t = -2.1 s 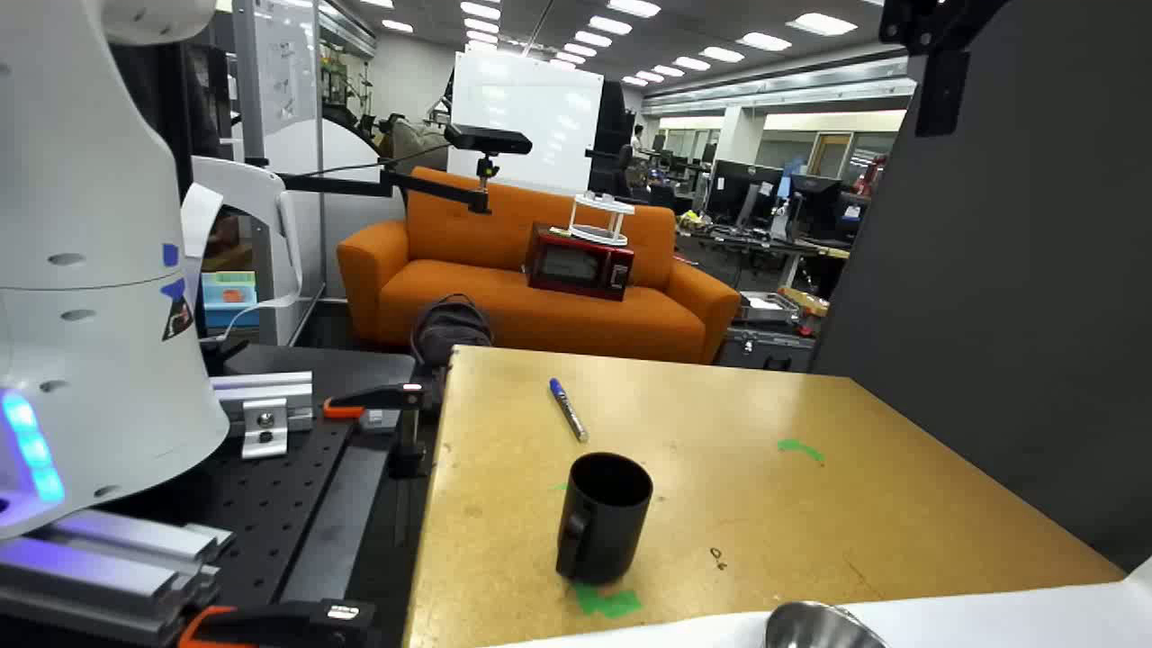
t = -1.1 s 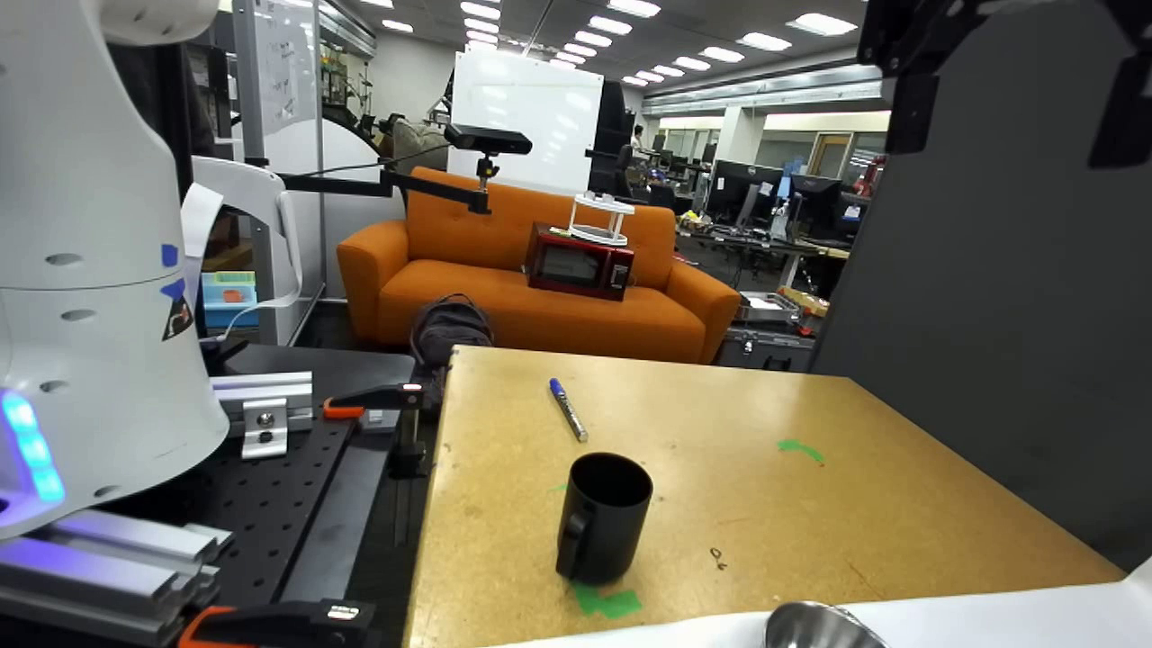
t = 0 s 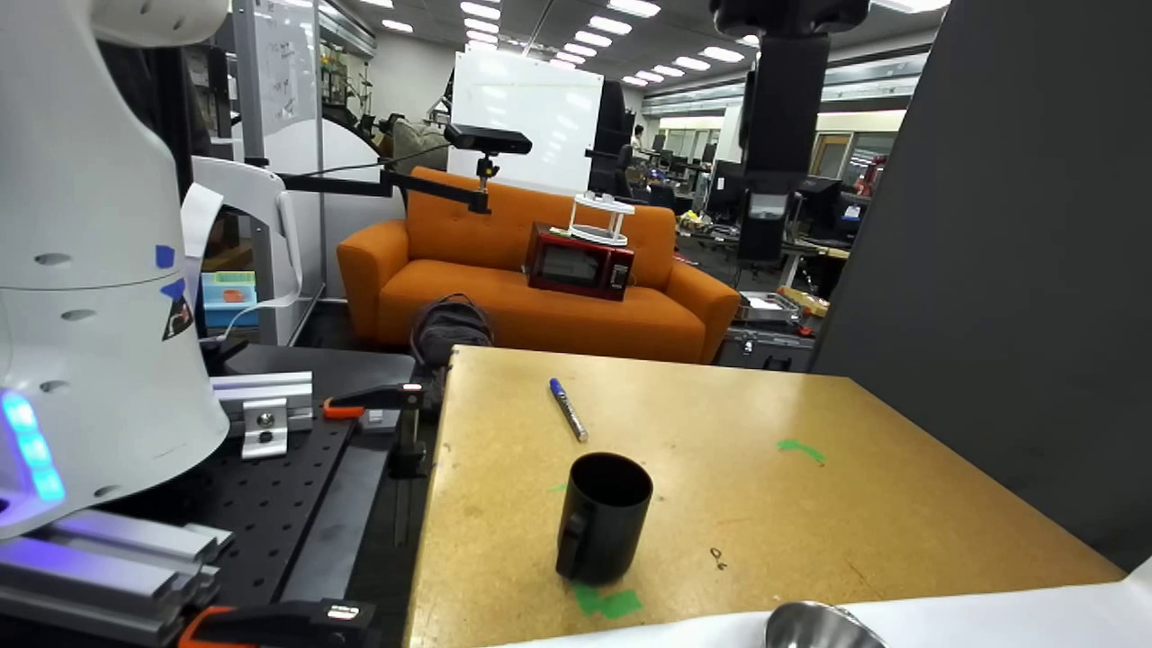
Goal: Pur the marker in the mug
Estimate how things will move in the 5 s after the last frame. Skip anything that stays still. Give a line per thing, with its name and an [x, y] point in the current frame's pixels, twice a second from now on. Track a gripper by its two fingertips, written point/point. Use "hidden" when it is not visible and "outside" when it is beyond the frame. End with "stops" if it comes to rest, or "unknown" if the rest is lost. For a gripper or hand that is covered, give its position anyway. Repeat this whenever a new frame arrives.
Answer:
gripper: [768, 258]/[757, 226] [618, 298]/[649, 265] [568, 304]/[621, 281] [557, 312]/[609, 290] [519, 323]/[574, 307] [500, 338]/[557, 329] [503, 342]/[557, 327] [513, 360]/[561, 340] [515, 379]/[560, 360] [533, 386]/[576, 367] [520, 404]/[567, 389]

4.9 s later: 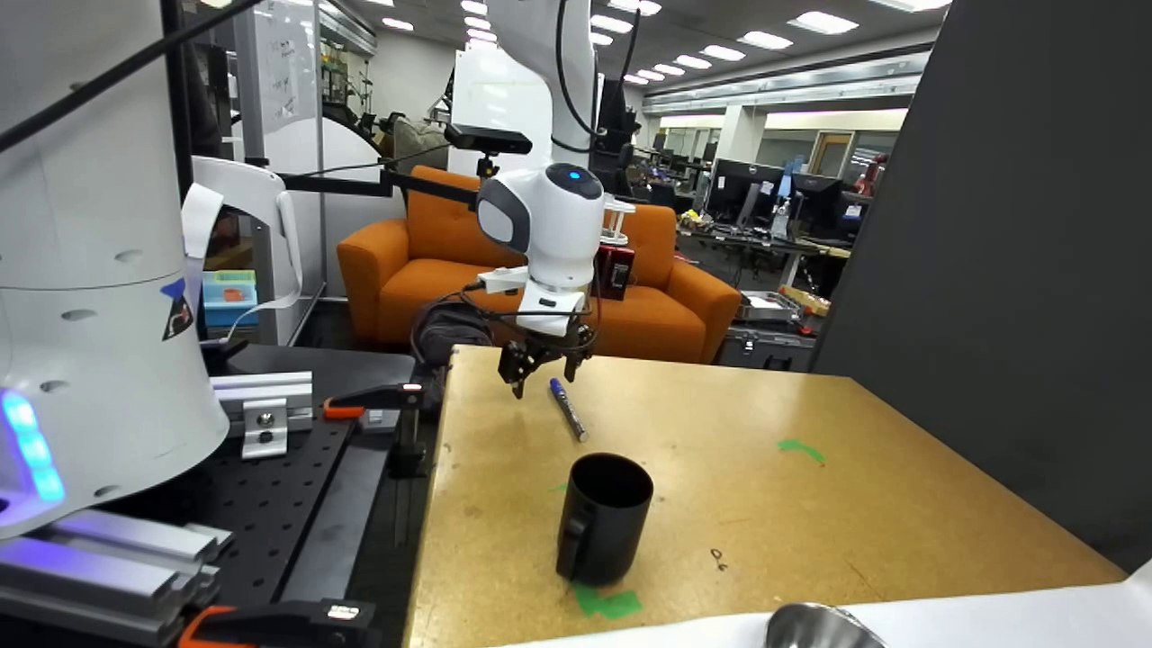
blue-capped marker: [569, 409] [569, 409] [569, 409] [569, 409] [569, 409] [569, 409] [573, 409] [592, 346] hidden hidden hidden
gripper: [520, 395]/[566, 379] [531, 410]/[577, 394] [550, 402]/[595, 386] [580, 395]/[605, 388] [564, 398]/[594, 394] [550, 406]/[584, 403] [567, 409]/[577, 408] [577, 346]/[585, 345] [650, 291]/[661, 290] [658, 329]/[673, 331] [625, 351]/[639, 354]

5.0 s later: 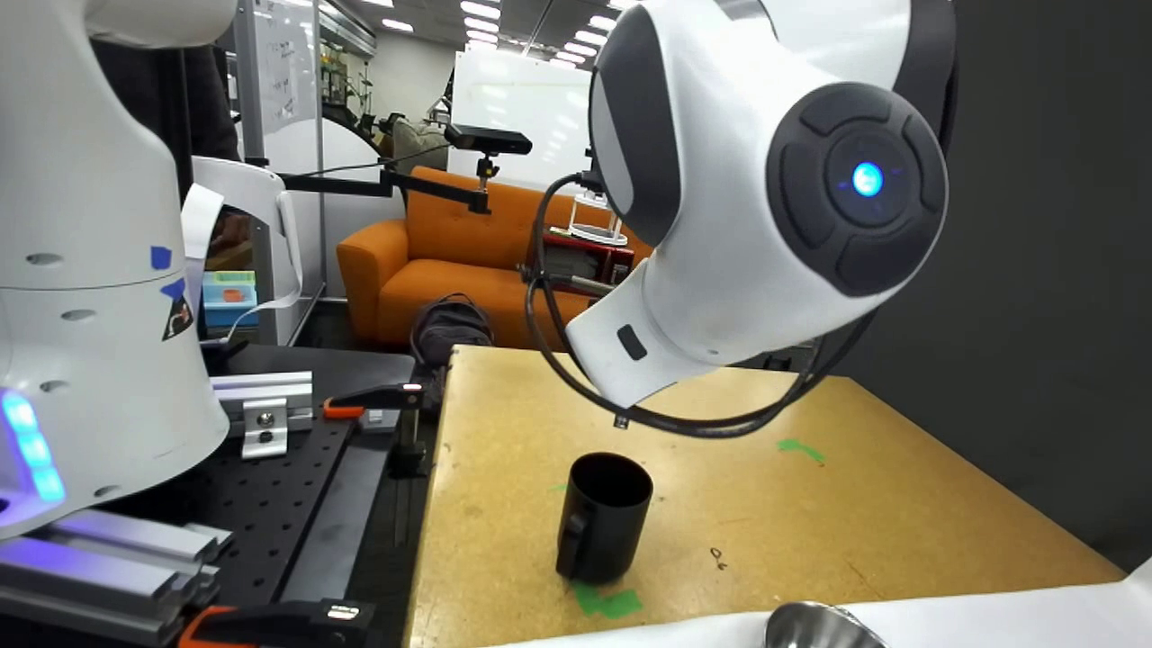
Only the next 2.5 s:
gripper: [625, 351]/[639, 354] [603, 386]/[618, 390] [600, 401]/[614, 405] [589, 404]/[640, 416] [582, 393]/[662, 402] [601, 341]/[679, 339]

